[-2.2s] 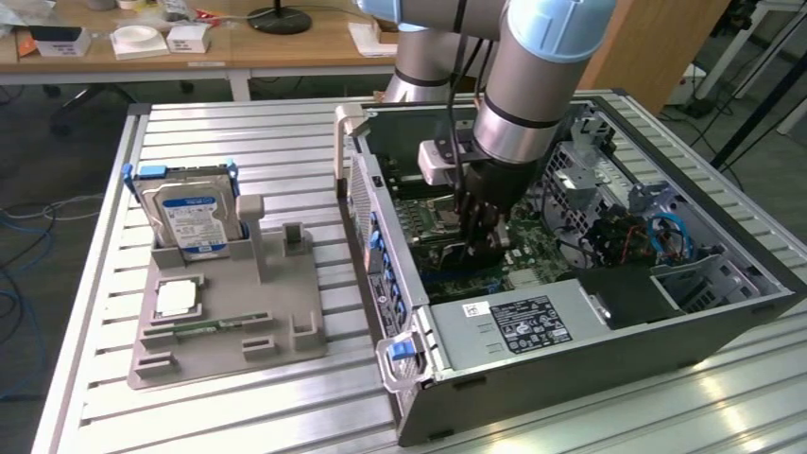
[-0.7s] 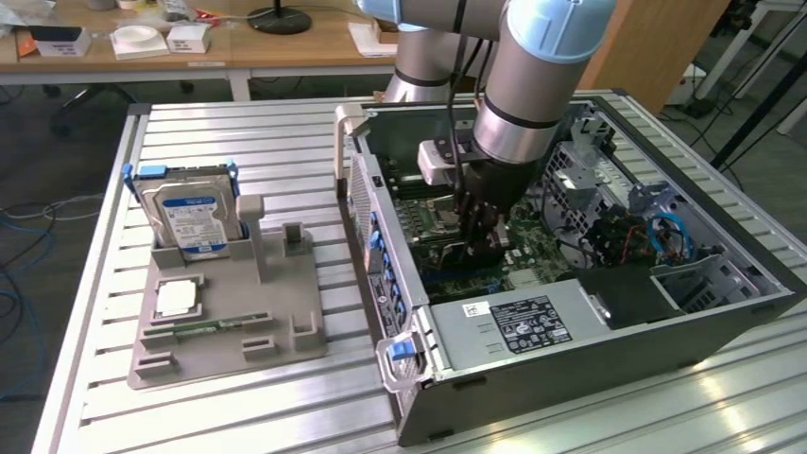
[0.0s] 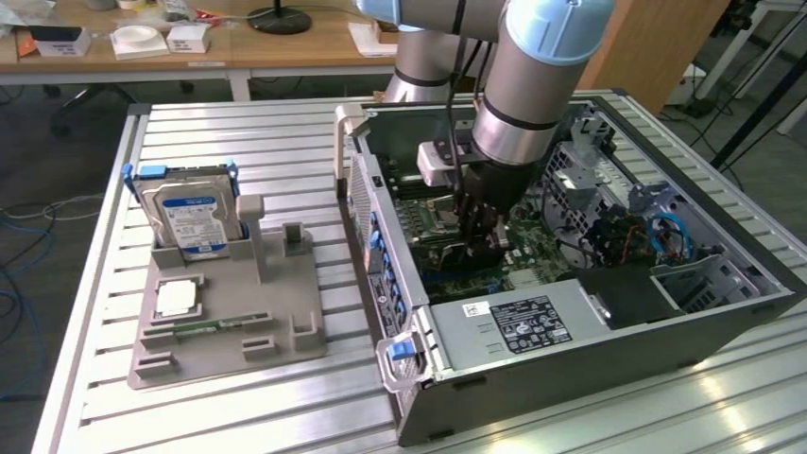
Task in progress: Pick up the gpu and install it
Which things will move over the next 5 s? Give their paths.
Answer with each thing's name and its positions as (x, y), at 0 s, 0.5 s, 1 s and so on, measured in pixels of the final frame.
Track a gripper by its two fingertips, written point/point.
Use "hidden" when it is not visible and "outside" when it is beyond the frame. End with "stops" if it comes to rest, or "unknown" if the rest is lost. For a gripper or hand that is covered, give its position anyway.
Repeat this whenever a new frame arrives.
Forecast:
gripper: (461, 251)/(465, 261) (458, 253)/(462, 262) (457, 253)/(461, 263) (457, 253)/(461, 263) (457, 253)/(461, 263) (457, 252)/(461, 263) (457, 246)/(464, 264) (459, 238)/(467, 256) (459, 236)/(467, 255) (462, 225)/(472, 247) (463, 221)/(473, 244)

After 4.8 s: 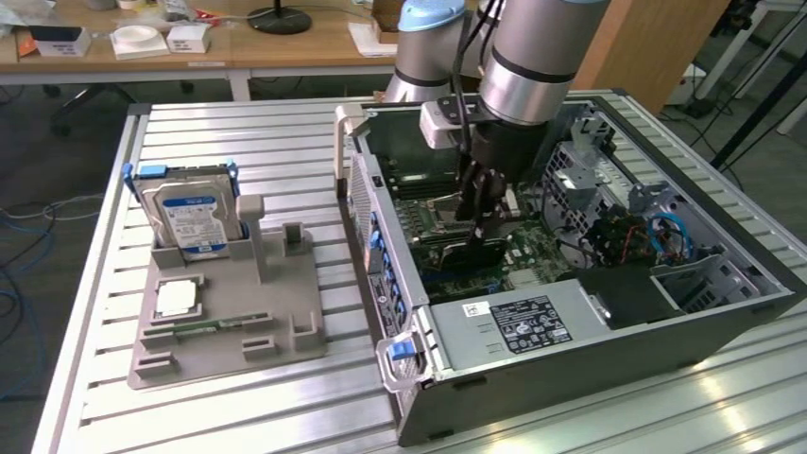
gripper: (462, 221)/(473, 244) (463, 224)/(472, 242) (466, 230)/(469, 237) (467, 233)/(467, 233) (467, 233)/(467, 233) (467, 234)/(467, 235) (466, 236)/(466, 237) (466, 236)/(466, 237) (465, 238)/(465, 239) stops

